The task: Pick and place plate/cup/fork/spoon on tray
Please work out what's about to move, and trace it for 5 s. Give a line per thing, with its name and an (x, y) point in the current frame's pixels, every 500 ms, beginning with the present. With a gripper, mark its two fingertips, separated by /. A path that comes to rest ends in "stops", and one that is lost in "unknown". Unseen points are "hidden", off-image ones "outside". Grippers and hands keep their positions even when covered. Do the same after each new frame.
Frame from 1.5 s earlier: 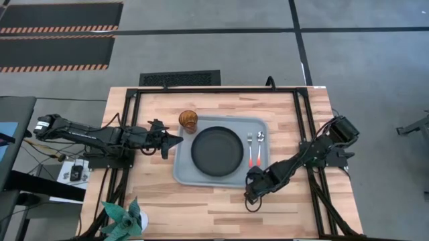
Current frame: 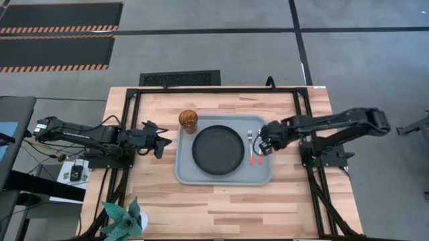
robot's left gripper: (171, 141)/(171, 141) (172, 140)/(172, 140) (172, 140)/(172, 140) (172, 140)/(172, 140) (174, 143)/(174, 143) (178, 142)/(178, 142) (178, 130)/(178, 130) (170, 129)/(170, 129) (165, 129)/(165, 129) (167, 129)/(167, 129) (168, 131)/(168, 131)
robot's right gripper: (272, 148)/(272, 147) (272, 138)/(272, 138) (267, 139)/(267, 138) (266, 137)/(266, 137) (267, 137)/(267, 136) (250, 139)/(250, 139) (255, 135)/(255, 135) (265, 130)/(265, 130) (271, 127)/(271, 127) (268, 134)/(268, 133) (267, 136)/(267, 135)

